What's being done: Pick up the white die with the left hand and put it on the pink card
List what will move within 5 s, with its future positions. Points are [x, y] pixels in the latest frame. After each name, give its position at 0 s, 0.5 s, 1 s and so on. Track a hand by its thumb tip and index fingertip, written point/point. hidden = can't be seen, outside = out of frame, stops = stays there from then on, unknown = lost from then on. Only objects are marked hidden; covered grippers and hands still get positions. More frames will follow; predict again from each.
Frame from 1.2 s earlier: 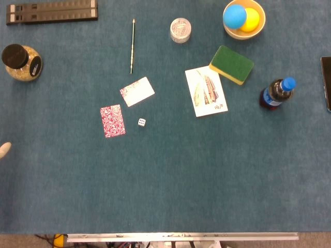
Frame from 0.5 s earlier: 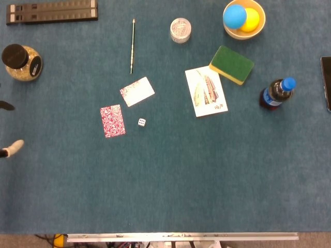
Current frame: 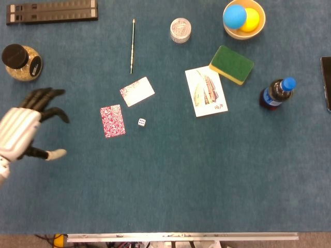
white die: [142, 122] [142, 122] [142, 122] [142, 122] [142, 122] [142, 120] [143, 119] [144, 116] [144, 116] [138, 115] [132, 114]
five-fingered robot hand: [66, 151]/[68, 122] [108, 156]/[105, 130] [130, 152]/[126, 129] [141, 147]/[135, 127] [148, 146]/[142, 127] [149, 143]/[142, 124] [154, 140]/[147, 121] [154, 139]/[146, 119] [160, 139]/[152, 120] [153, 136]/[144, 117] [149, 135]/[139, 115]

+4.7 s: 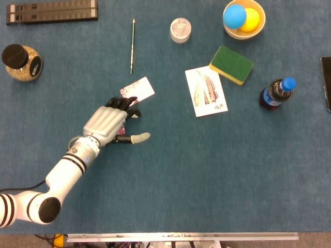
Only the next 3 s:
white die: [134, 115] [130, 114] [130, 114] [128, 114] [123, 114] stops
five-fingered robot hand: [149, 135]/[140, 116] [148, 135]/[139, 115] [148, 134]/[138, 115] [143, 134]/[133, 115] [137, 132]/[126, 112] [128, 133]/[121, 103] [88, 127]/[84, 87]

